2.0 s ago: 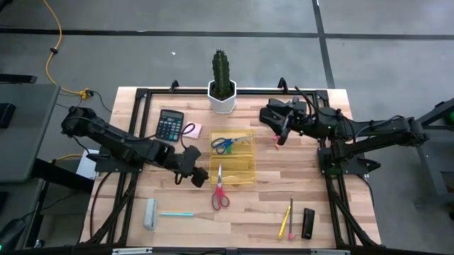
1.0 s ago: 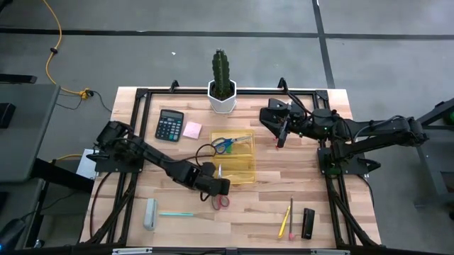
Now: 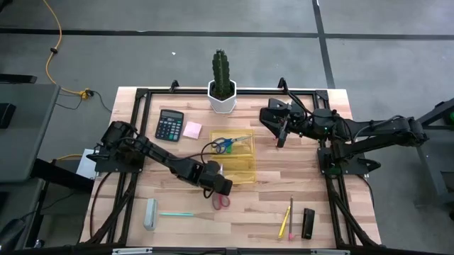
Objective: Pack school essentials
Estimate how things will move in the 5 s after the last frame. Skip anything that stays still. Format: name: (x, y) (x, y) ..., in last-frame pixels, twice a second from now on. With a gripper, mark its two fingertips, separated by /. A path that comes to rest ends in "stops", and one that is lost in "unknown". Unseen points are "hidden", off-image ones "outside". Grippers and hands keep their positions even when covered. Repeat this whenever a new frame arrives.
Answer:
red-handled scissors: (221, 193) (222, 193) (216, 196) (219, 194) (219, 195) (219, 195) (219, 195) (219, 195) (218, 192) (212, 183) (198, 129)
robot's left gripper: (218, 187)/(224, 189) (221, 187)/(221, 187) (222, 185)/(222, 185) (215, 201)/(218, 204) (210, 187)/(214, 198) (206, 186)/(209, 196) (208, 187)/(210, 198) (207, 187)/(209, 197) (205, 191)/(205, 192) (205, 180)/(205, 180) (196, 119)/(196, 120)

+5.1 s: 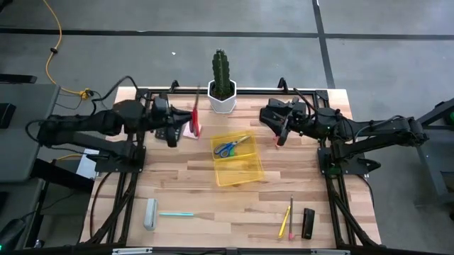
red-handled scissors: (195, 118) (195, 113) (208, 121) (220, 129) (230, 136) (229, 140) (228, 143) stops
robot's left gripper: (195, 114)/(195, 114) (197, 112)/(197, 112) (201, 113)/(201, 114) (219, 123)/(219, 124) (224, 136)/(224, 136) (222, 139)/(222, 140) (222, 139)/(222, 143) (222, 115)/(225, 123) (198, 110)/(198, 119) (193, 112)/(193, 122) (193, 112)/(193, 122)

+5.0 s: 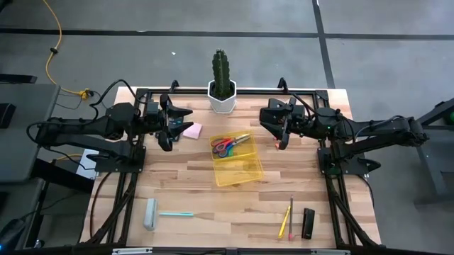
dark pencil with pink eraser: (291, 218) (291, 218) (291, 218) (291, 218) (291, 218) (293, 217) (296, 216) (290, 208) (253, 163) (236, 132) (236, 132)
robot's right gripper: (260, 122)/(263, 111) (268, 162)/(273, 158) (289, 197)/(301, 196) (287, 201)/(299, 200) (291, 201)/(296, 200) (291, 199)/(292, 198) (291, 197)/(291, 197) (286, 190)/(286, 190) (251, 142)/(251, 142) (236, 118)/(236, 118) (235, 118)/(235, 118)

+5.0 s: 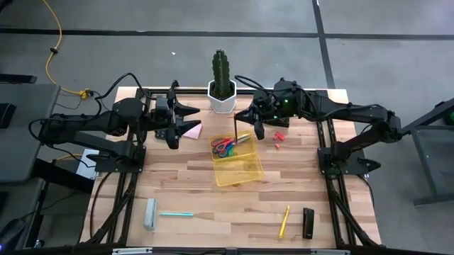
dark pencil with pink eraser: (236, 132) (235, 133) (237, 141) stops
robot's left gripper: (200, 110)/(201, 121) (200, 109)/(201, 119) (200, 109)/(201, 118) (200, 109)/(201, 119) (200, 110)/(201, 120) (193, 110)/(194, 120) (197, 116)/(197, 125) (199, 122)/(199, 132) (176, 194)/(174, 204) (169, 209)/(168, 218) (171, 209)/(170, 216)
robot's right gripper: (235, 118)/(235, 118) (228, 124)/(228, 124) (227, 138)/(227, 138) (227, 141)/(227, 139) (236, 145)/(236, 136) (246, 142)/(247, 134) (249, 135)/(248, 126) stops

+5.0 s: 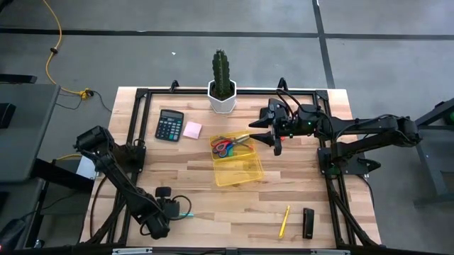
teal pen: (176, 214) (177, 205) (188, 155) (197, 120) (212, 122) (229, 125) (229, 124) (230, 124) (222, 141) (177, 189) (159, 204)
robot's left gripper: (171, 209)/(170, 216) (171, 207)/(171, 207) (188, 152)/(188, 152) (200, 124)/(200, 124) (211, 129)/(211, 129) (228, 132)/(228, 132) (228, 129)/(228, 129) (222, 126)/(223, 129) (186, 106)/(187, 114) (184, 105)/(185, 112) (188, 120)/(189, 125)
robot's right gripper: (249, 135)/(248, 126) (249, 135)/(248, 126) (249, 136)/(249, 127) (249, 136)/(249, 127) (244, 130)/(244, 122) (229, 129)/(230, 121) (229, 122)/(229, 120) (232, 119)/(232, 119) (246, 113)/(246, 113) stops

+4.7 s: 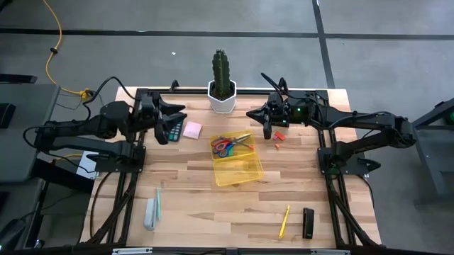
teal pen: (159, 204) (159, 204) (159, 204) (159, 204) (159, 204) (158, 204) (161, 201) (176, 180) (193, 140) (207, 118) (216, 121)
robot's left gripper: (185, 107)/(187, 114) (185, 145)/(187, 150) (157, 187)/(164, 189) (153, 191)/(161, 192) (154, 193)/(162, 193) (160, 194)/(162, 194) (162, 192)/(162, 192) (178, 170)/(178, 170) (196, 119)/(196, 119) (207, 109)/(207, 109) (212, 110)/(212, 110)

